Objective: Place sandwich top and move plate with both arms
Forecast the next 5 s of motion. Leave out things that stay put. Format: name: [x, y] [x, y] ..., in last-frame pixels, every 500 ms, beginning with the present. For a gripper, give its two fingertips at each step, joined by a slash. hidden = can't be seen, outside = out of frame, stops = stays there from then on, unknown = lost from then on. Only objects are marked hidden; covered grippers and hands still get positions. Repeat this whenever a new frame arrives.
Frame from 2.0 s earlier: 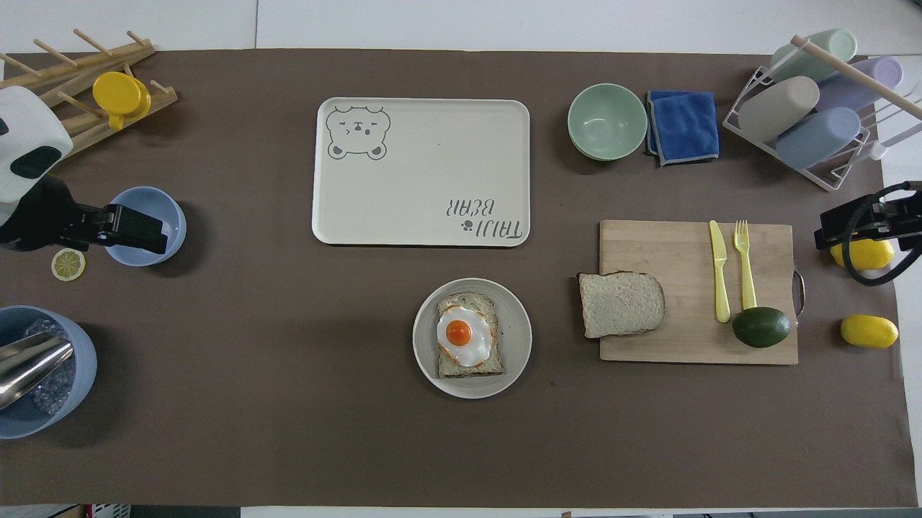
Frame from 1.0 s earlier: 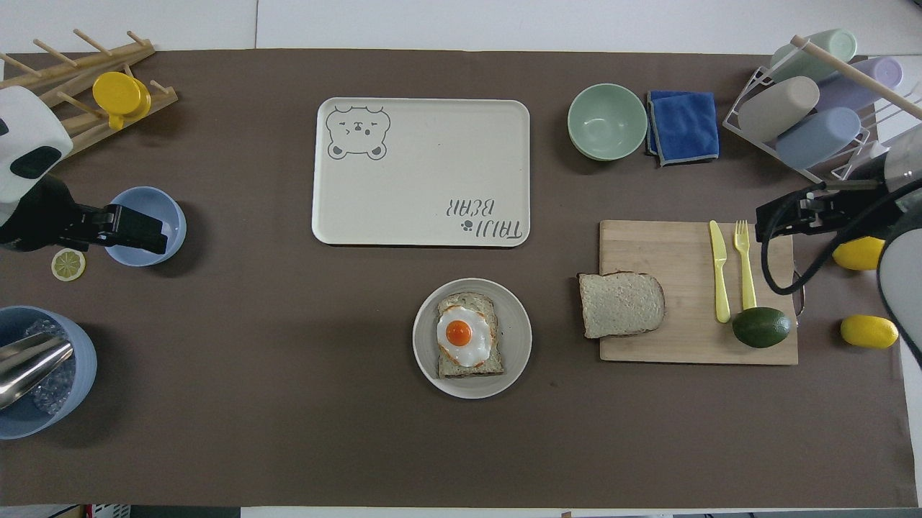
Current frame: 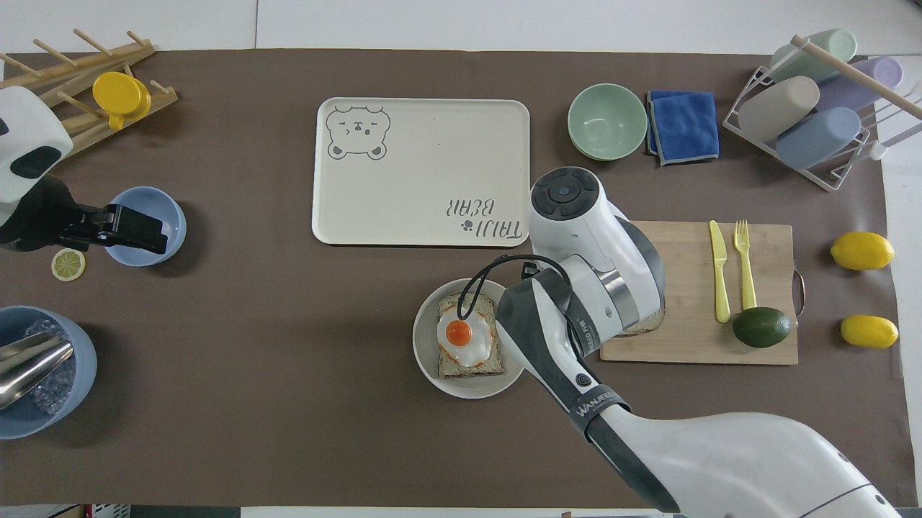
plain bread slice: [621, 304] [621, 304] [623, 304] hidden hidden hidden hidden [481, 324] stops
robot's left gripper: [157, 242]/[83, 241] [157, 242]/[83, 241] [157, 242]/[83, 241] [157, 242]/[83, 241] [157, 243]/[83, 241] [157, 243]/[83, 241] [161, 248]/[87, 247] [282, 287]/[214, 288] [408, 341]/[350, 347] [428, 331]/[380, 341] [429, 331]/[386, 335]
robot's right gripper: [595, 302]/[549, 297] [612, 309]/[569, 306] [604, 314]/[588, 313] [547, 317]/[542, 318] [469, 340]/[464, 340] [465, 335]/[451, 335] [529, 275]/[466, 267] [773, 258]/[699, 246] [833, 268]/[755, 257] [877, 260]/[797, 253] [899, 260]/[820, 258]

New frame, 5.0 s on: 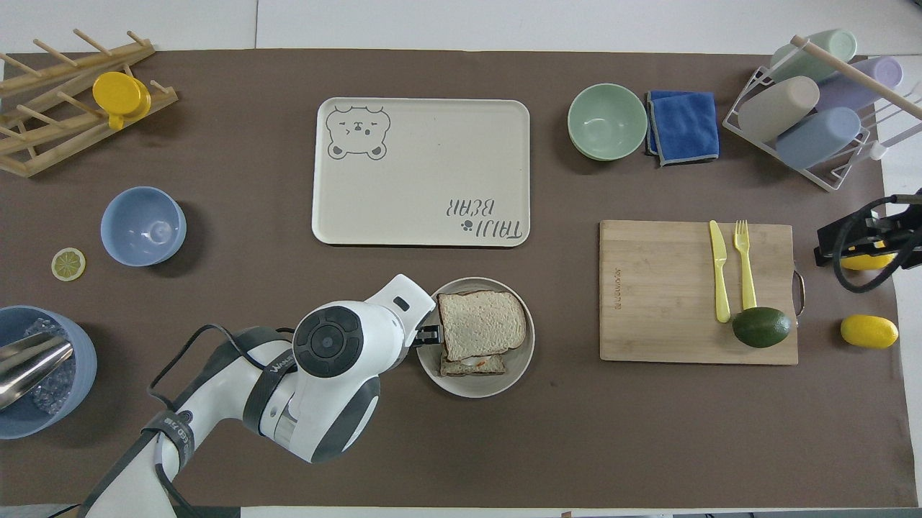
plain bread slice: [481, 324] [481, 324] [478, 324] [466, 297] [437, 221] [424, 161] [419, 146] [421, 153] stops
round white plate: [474, 337] [474, 337] [471, 337] [461, 313] [435, 241] [422, 180] [418, 164] [418, 170] stops
bread slice with fried egg: [471, 337] [471, 337] [468, 337] [457, 312] [431, 243] [421, 183] [415, 166] [416, 173] stops
robot's left gripper: [429, 331]/[386, 335] [424, 335]/[400, 337] [419, 335]/[416, 335] [404, 311]/[402, 311] [370, 246]/[368, 247] [362, 180]/[360, 181] [361, 169]/[359, 169] [367, 173]/[358, 175] [346, 147]/[304, 163] [220, 159]/[157, 168] [114, 215]/[30, 223]
robot's right gripper: [899, 260]/[820, 258] [919, 256]/[840, 253] [916, 254]/[836, 252] [917, 253]/[838, 251] [915, 253]/[836, 251] [914, 253]/[835, 251] [911, 252]/[831, 251] [884, 246]/[801, 255] [875, 248]/[795, 255] [871, 249]/[792, 256] [879, 249]/[801, 255]

